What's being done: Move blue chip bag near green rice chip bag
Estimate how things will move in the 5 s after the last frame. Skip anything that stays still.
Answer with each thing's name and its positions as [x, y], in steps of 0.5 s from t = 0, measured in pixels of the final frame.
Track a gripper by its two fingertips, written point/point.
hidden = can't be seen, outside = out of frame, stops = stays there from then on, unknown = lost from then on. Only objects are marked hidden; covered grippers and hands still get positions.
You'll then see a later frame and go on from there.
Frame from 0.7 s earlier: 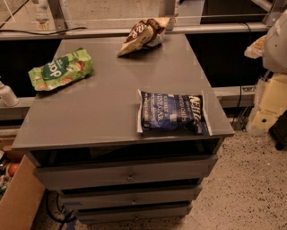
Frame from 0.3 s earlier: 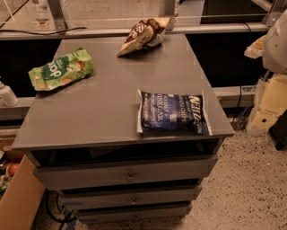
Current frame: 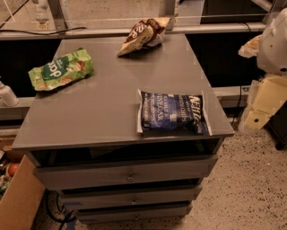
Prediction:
blue chip bag: [173, 112] [173, 112] [173, 112] [173, 112] [173, 112] [169, 108] [167, 104] [164, 97] [150, 79] [138, 66] [136, 65]
robot gripper: [246, 130]/[240, 53] [221, 132]/[216, 55] [203, 135]/[198, 63] [188, 140]/[185, 73] [181, 140]/[179, 81] [174, 131]/[174, 86] [171, 120]/[172, 90] [166, 107]/[169, 87] [152, 89]/[156, 71] [140, 76]/[145, 58] [137, 76]/[143, 58]

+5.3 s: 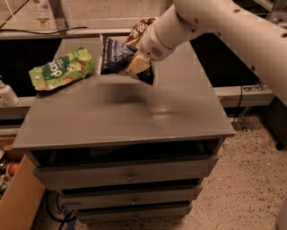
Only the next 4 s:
blue chip bag: [127, 60] [110, 58] [94, 61] [81, 66] [71, 70] [69, 73] [67, 77] stops
robot gripper: [128, 71]/[135, 53] [110, 70]/[118, 51] [95, 73]/[102, 55] [83, 78]/[90, 60] [73, 82]/[81, 63] [69, 86]/[79, 65] [73, 93]/[85, 62] [90, 94]/[104, 58] [122, 88]/[137, 53]

